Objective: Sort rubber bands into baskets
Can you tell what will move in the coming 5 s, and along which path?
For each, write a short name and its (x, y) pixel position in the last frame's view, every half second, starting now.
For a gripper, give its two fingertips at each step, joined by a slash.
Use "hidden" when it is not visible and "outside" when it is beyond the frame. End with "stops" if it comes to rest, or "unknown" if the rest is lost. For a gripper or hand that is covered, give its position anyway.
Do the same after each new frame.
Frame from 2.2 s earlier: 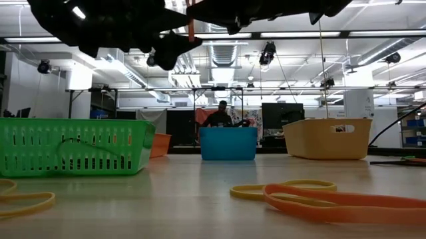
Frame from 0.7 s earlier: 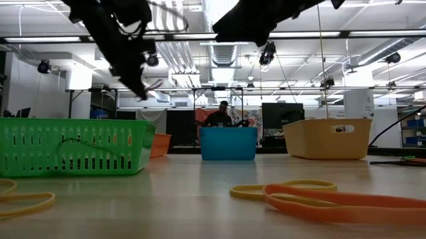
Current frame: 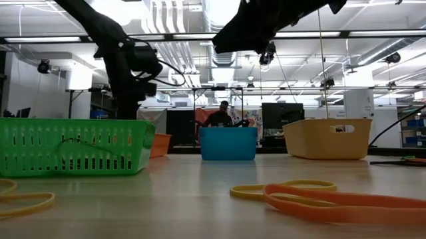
yellow rubber band: hidden hidden hidden hidden hidden hidden hidden hidden hidden (114, 122) (135, 108)
robot's left gripper: (134, 132)/(134, 132) (135, 130)/(136, 130) (137, 120)/(139, 121) (133, 89)/(134, 85) (108, 101)/(107, 97) (101, 130)/(104, 128) (99, 152)/(104, 152) (97, 164)/(101, 165) (100, 157)/(100, 157) (115, 124)/(115, 124) (139, 81)/(139, 81)
robot's right gripper: (215, 43)/(218, 50) (215, 46)/(219, 52) (215, 46)/(219, 52) (216, 46)/(219, 53) (217, 49)/(221, 56) (217, 48)/(220, 55) (217, 48)/(220, 55) (217, 48)/(220, 55) (217, 49)/(221, 56) (217, 49)/(221, 56) (189, 58)/(195, 64)

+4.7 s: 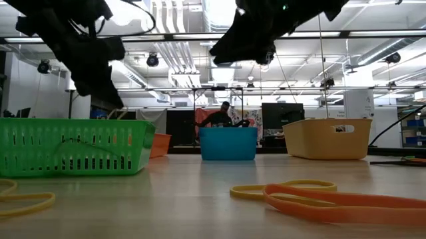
yellow rubber band: (114, 122) (148, 98) (167, 82) (158, 83) (178, 94) (215, 111) hidden hidden hidden hidden hidden
robot's left gripper: (121, 107)/(121, 107) (145, 74)/(145, 74) (167, 50)/(167, 50) (171, 45)/(171, 45) (169, 50)/(170, 43) (164, 47)/(164, 34) (165, 56)/(166, 45) (143, 71)/(140, 54) (68, 64)/(56, 47) outside (8, 150)/outside
robot's right gripper: (213, 55)/(217, 61) (183, 60)/(190, 67) (158, 63)/(171, 72) (164, 66)/(165, 67) (174, 64)/(174, 64) (217, 84)/(217, 84) (218, 96)/(224, 97) (207, 64)/(214, 69) (211, 58)/(216, 63) (222, 83)/(226, 86) (221, 85)/(225, 88)

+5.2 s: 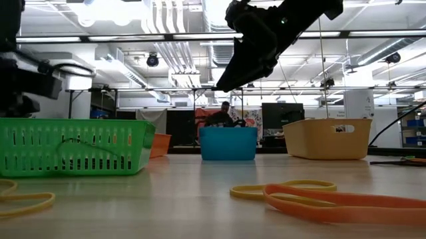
green rubber band: hidden hidden hidden (108, 46) (145, 30) (171, 40) (176, 27) (180, 23) (185, 26) (223, 56) (282, 100)
robot's left gripper: (2, 164)/outside outside (32, 121)/(32, 121) (106, 37)/(106, 37) (140, 30)/(140, 30) (164, 38)/(164, 38) (174, 24)/(174, 24) (185, 27)/(185, 27) (186, 26)/(186, 26) (182, 32)/(183, 34) (179, 34)/(180, 36)
robot's right gripper: (221, 85)/(225, 88) (219, 83)/(224, 86) (217, 82)/(222, 85) (200, 57)/(205, 61) (193, 43)/(198, 48) (190, 41)/(196, 52) (184, 25)/(191, 38) (184, 24)/(190, 37) (186, 29)/(186, 29) (192, 44)/(193, 44) (283, 105)/(283, 105)

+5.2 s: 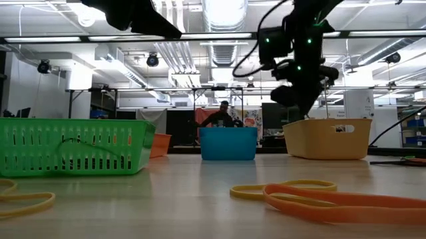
yellow rubber band: (20, 199) (20, 199) (20, 199) (20, 199) (20, 199) (20, 199) (20, 199) (19, 200) (17, 190) (30, 186) (53, 189)
robot's left gripper: (180, 34)/(181, 36) (179, 35)/(181, 36) (178, 37)/(179, 38) (132, 18)/(117, 7) (73, 36)/(31, 17) outside outside outside outside outside (18, 3)/(18, 3)
robot's right gripper: (305, 113)/(305, 112) (310, 118)/(313, 116) (302, 117)/(311, 112) (282, 89)/(290, 88) (281, 77)/(288, 77) (283, 79)/(290, 79) (286, 76)/(292, 77) (287, 77)/(292, 78) (287, 77)/(292, 78) (283, 74)/(287, 75) (279, 82)/(283, 82)

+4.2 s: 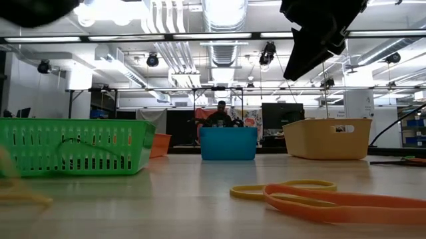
yellow rubber band: (16, 184) (39, 187) (62, 190) (77, 192) (80, 191) (83, 191) (90, 165) (98, 133) (106, 102) (186, 63) (185, 70)
robot's left gripper: outside outside (6, 78)/(3, 77) (35, 156)/(5, 163) (43, 174)/(23, 186) (19, 206)/(13, 210) (24, 174)/(24, 174) (92, 91)/(92, 91) (148, 20)/(148, 20) outside outside
robot's right gripper: (287, 77)/(292, 78) (274, 73)/(278, 74) (279, 82)/(283, 82) (278, 81)/(282, 82) (278, 83)/(283, 83) (276, 81)/(280, 82) (273, 82)/(276, 83) (255, 44)/(254, 51) (230, 12)/(227, 28) (170, 5)/(176, 35) (148, 9)/(153, 22)

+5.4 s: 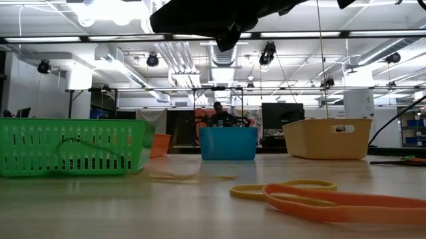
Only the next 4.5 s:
yellow rubber band: (183, 173) (178, 180) (176, 183) (176, 184) (181, 182) (210, 113) (228, 93) (228, 117) hidden hidden
robot's left gripper: outside outside outside outside outside outside (130, 10)/(125, 13) (130, 11)/(127, 14) (102, 37)/(95, 35) outside
robot's right gripper: (157, 22)/(157, 22) (208, 48)/(208, 48) (204, 108)/(200, 110) (172, 194)/(173, 179) (182, 204)/(182, 203) (210, 90)/(210, 90) (222, 86)/(222, 86) (230, 107)/(230, 107) (228, 94)/(230, 96) (224, 71)/(225, 75)

